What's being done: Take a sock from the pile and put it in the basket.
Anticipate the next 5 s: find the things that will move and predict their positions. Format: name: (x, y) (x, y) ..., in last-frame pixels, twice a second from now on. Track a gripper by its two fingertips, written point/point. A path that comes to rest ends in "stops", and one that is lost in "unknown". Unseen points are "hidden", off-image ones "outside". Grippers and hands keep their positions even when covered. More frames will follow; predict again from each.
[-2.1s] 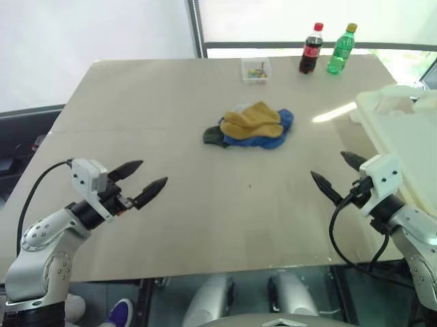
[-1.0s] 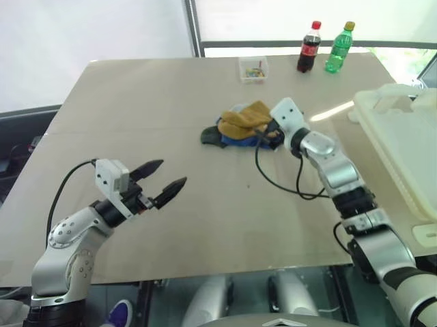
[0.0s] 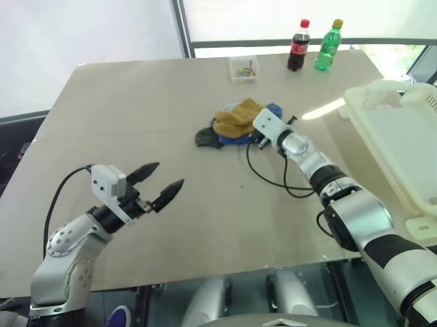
mustard yellow sock: (244, 113) (241, 113) (239, 114) (241, 113) (241, 113) (239, 115) (234, 129) (229, 171) (231, 182) (232, 193) (241, 197)
left gripper: (160, 163)/(184, 179) (160, 161)/(184, 177) (160, 160)/(185, 176) (158, 161)/(183, 177) (157, 161)/(182, 178) (156, 160)/(181, 176) (163, 155)/(188, 171) (171, 153)/(195, 168) (179, 160)/(200, 178) (187, 167)/(205, 188) (188, 168)/(206, 190)
right gripper: (250, 134)/(270, 114) (247, 129)/(263, 115) (244, 125)/(255, 116) (237, 128)/(252, 115) (231, 131)/(249, 115) (233, 133)/(249, 122) (231, 139)/(234, 136) (229, 172)/(230, 169) (232, 171)/(235, 163) (236, 170)/(241, 157) (249, 178)/(254, 167)

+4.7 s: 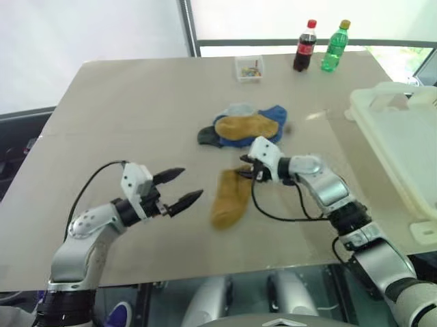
mustard yellow sock: (232, 196) (247, 198) (262, 200) (267, 205) (270, 208) (273, 210) (265, 212) (259, 213) stops
mustard yellow sock: (247, 127) (251, 127) (256, 127) (257, 128) (257, 128) (256, 128) (252, 128) (249, 128) (246, 128) stops
left gripper: (185, 168)/(203, 190) (190, 168)/(208, 190) (196, 167)/(213, 189) (213, 169)/(225, 195) (227, 171)/(236, 198) (231, 168)/(241, 194) (236, 167)/(248, 192) (227, 167)/(242, 190) (206, 165)/(225, 185) (185, 163)/(208, 179) (185, 162)/(208, 178)
right gripper: (234, 172)/(240, 157) (259, 183)/(263, 174) (285, 194)/(287, 191) (291, 201)/(293, 197) (296, 206)/(298, 202) (296, 204)/(303, 202) (288, 190)/(304, 183) (278, 172)/(296, 160) (269, 156)/(284, 142) (259, 140)/(272, 125) (259, 135)/(266, 128)

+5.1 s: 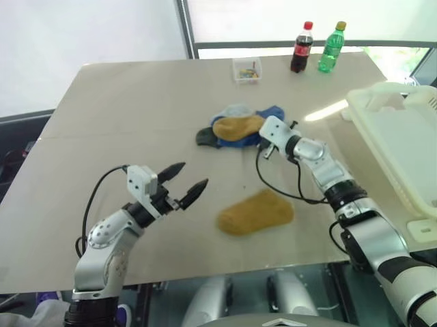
mustard yellow sock: (256, 213) (257, 214) (262, 217) stops
mustard yellow sock: (243, 127) (238, 156) (240, 191) (243, 183) (243, 178) (241, 178) (243, 178) (243, 177) (244, 175) (249, 180) (255, 200)
left gripper: (186, 162)/(208, 178) (188, 164)/(209, 182) (191, 161)/(212, 180) (204, 156)/(222, 177) (207, 158)/(224, 178) (193, 183)/(212, 197) (207, 183)/(226, 191) (209, 183)/(225, 189) (212, 182)/(215, 184) (216, 186)/(218, 188) (222, 207)/(224, 209)
right gripper: (259, 134)/(264, 129) (245, 164)/(247, 161) (259, 196)/(259, 193) (258, 193)/(262, 179) (259, 183)/(265, 164) (254, 177)/(263, 162) (256, 178)/(265, 163) (258, 178)/(266, 167) (264, 176)/(266, 172) (270, 179)/(273, 175) (277, 199)/(280, 194)

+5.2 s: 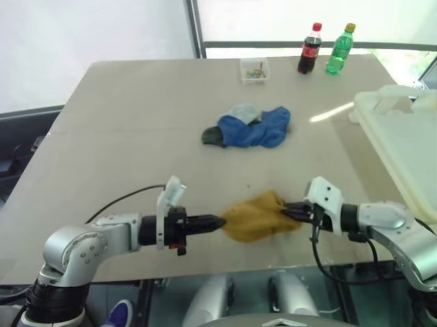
mustard yellow sock: (263, 219) (263, 219) (264, 220) (265, 220) (265, 220) (265, 220) (268, 219) (277, 217) (288, 217) (292, 215) (295, 213)
mustard yellow sock: (258, 212) (259, 216) (261, 219) (263, 219) (263, 219) (263, 219) (267, 218) (276, 214) (287, 215) (291, 213) (295, 212)
left gripper: (225, 219)/(227, 221) (224, 228)/(226, 230) (221, 229)/(232, 247) (220, 222)/(232, 243) (219, 218)/(231, 237) (221, 220)/(232, 238) (238, 226)/(246, 240) (254, 211)/(261, 224) (292, 206)/(299, 218) (275, 199)/(281, 218) (257, 191)/(263, 217)
right gripper: (281, 211)/(283, 205) (283, 214)/(286, 208) (282, 221)/(289, 207) (286, 210)/(298, 190) (283, 211)/(291, 193) (275, 220)/(276, 216) (277, 221)/(278, 218) (281, 222)/(283, 218) (285, 225)/(287, 221) (288, 220)/(292, 213) (290, 216)/(296, 206)

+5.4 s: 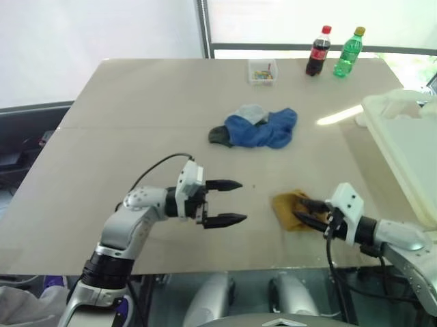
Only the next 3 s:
mustard yellow sock: (298, 212) (298, 212) (315, 186) (371, 145) (420, 144) stops
mustard yellow sock: (298, 211) (297, 211) (314, 184) (371, 144) (419, 142) stops
left gripper: (243, 185)/(248, 217) (230, 185)/(232, 219) (232, 176)/(236, 210) (239, 151)/(248, 185) (238, 138)/(252, 169) (222, 148)/(238, 174) (205, 157)/(223, 179)
right gripper: (292, 212)/(299, 200) (295, 210)/(307, 193) (312, 188)/(320, 179) (370, 148)/(372, 144) (401, 154)/(406, 147) (360, 170)/(372, 156) (318, 186)/(337, 165)

